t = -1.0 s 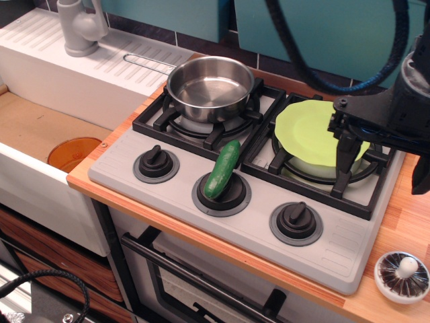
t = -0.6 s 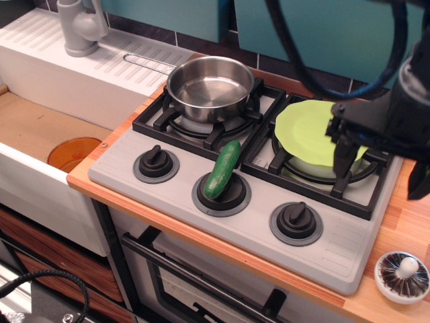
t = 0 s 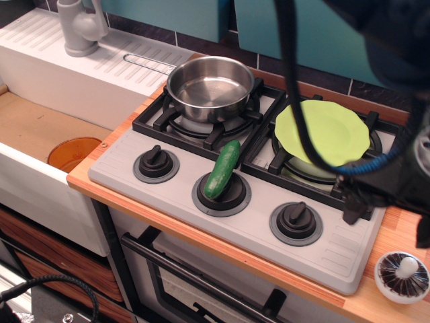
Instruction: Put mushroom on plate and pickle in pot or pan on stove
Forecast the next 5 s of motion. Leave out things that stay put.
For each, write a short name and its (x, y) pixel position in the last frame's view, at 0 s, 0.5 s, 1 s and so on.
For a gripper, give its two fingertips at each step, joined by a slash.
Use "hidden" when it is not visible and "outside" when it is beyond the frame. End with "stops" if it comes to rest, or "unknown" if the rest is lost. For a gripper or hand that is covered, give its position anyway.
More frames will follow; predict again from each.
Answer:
white toy mushroom: (402, 277) (401, 277) (396, 276) (403, 278) (400, 278) (383, 196) (349, 114) (334, 109) (336, 110) stops
black robot gripper: (349, 223)/(421, 248) (358, 247)/(428, 268) (363, 268)/(429, 288) (368, 279)/(429, 296) (365, 279)/(428, 297) (350, 199)/(410, 217) (317, 118)/(375, 133) (304, 115)/(357, 131) (299, 124)/(354, 141) (290, 97)/(350, 115) (286, 87)/(345, 109)

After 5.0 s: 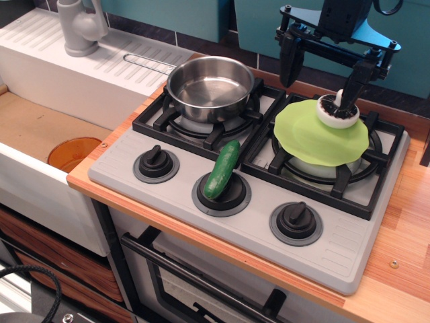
green toy pickle: (222, 169) (222, 169) (222, 169) (222, 169) (222, 169) (220, 169) (216, 161) (209, 113) (202, 66) (204, 77) (199, 91)
black robot gripper: (286, 87)/(345, 109) (269, 82)/(327, 104) (222, 86)/(278, 110) (208, 121)/(262, 144) (194, 152)/(247, 173) (204, 158)/(239, 172) (208, 156)/(233, 168) (203, 109)/(226, 120) (198, 63)/(220, 72) (201, 65)/(231, 78) (196, 64)/(241, 83)

